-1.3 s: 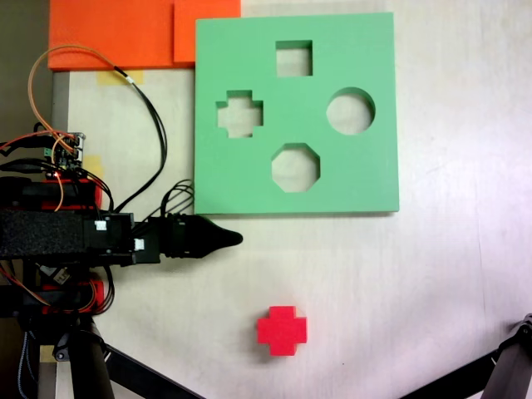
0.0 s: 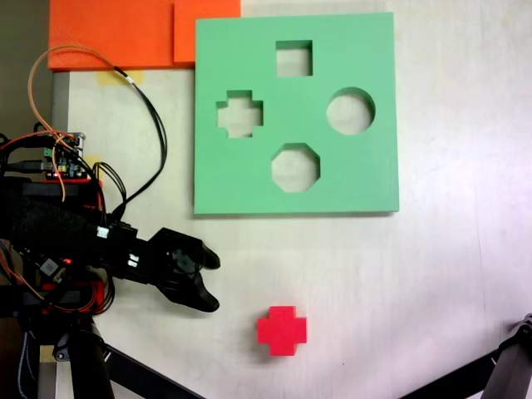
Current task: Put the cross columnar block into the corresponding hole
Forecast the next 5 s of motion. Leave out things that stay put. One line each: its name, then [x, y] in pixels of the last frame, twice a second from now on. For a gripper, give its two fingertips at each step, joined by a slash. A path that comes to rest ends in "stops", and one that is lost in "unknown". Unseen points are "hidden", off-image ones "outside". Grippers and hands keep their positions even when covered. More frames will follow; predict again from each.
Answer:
red cross-shaped block: [282, 331] [282, 331] [282, 331] [282, 331] [282, 331] [283, 327] [282, 325] [281, 302] [266, 231] [236, 147] [226, 124]
black robot gripper: [219, 263]/[217, 307] [225, 267]/[221, 313] [231, 271]/[225, 320] [263, 293]/[258, 345] [281, 309]/[276, 366] [284, 311]/[279, 359] [283, 309]/[279, 350] [276, 283]/[271, 328] [254, 208]/[249, 257] [223, 126]/[217, 173] [219, 101]/[212, 148]

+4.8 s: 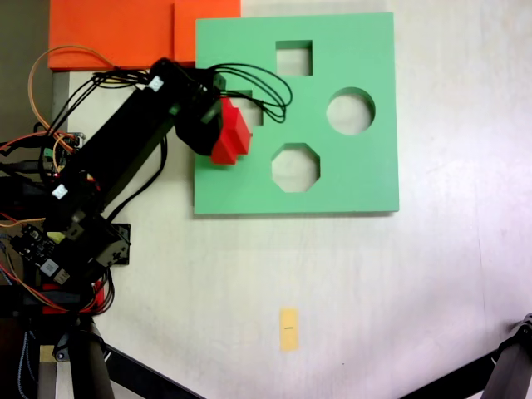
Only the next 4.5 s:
red cross-shaped block: [224, 131] [229, 113] [237, 103] [236, 104] [236, 106] stops
black robot gripper: [215, 108]/[208, 155] [224, 91]/[218, 138] [232, 83]/[228, 129] [232, 84]/[228, 129] [234, 85]/[230, 133] [238, 87]/[241, 156] [237, 130]/[260, 197] [250, 229]/[251, 233] [243, 237]/[244, 240] [242, 241]/[242, 243]

